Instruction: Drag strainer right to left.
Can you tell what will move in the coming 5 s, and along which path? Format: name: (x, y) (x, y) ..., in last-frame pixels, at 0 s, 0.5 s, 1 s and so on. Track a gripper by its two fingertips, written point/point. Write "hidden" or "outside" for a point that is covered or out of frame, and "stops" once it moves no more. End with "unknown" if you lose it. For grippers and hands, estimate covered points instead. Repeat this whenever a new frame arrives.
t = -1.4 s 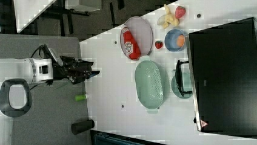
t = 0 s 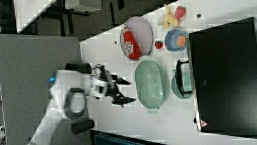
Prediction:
green oval strainer: (149, 85) (149, 85) (149, 85) (150, 85) (145, 86) (137, 87) (130, 87) (124, 88) (120, 87) (116, 88) (111, 89)
black robot gripper: (131, 83)/(136, 99) (139, 75)/(143, 91) (145, 71)/(149, 87) (150, 77)/(152, 92) (146, 79)/(148, 94) (138, 80)/(140, 94) (129, 80)/(131, 94) (124, 80)/(126, 94) (121, 80)/(122, 93) (117, 81)/(118, 94) (113, 82)/(114, 95)

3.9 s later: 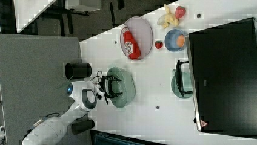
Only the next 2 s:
green oval strainer: (120, 87) (116, 88) (112, 89) (109, 89) (109, 90)
black robot gripper: (121, 80)/(123, 93) (118, 81)/(119, 94) (114, 82)/(115, 95) (110, 83)/(112, 96) (110, 85)/(111, 98)

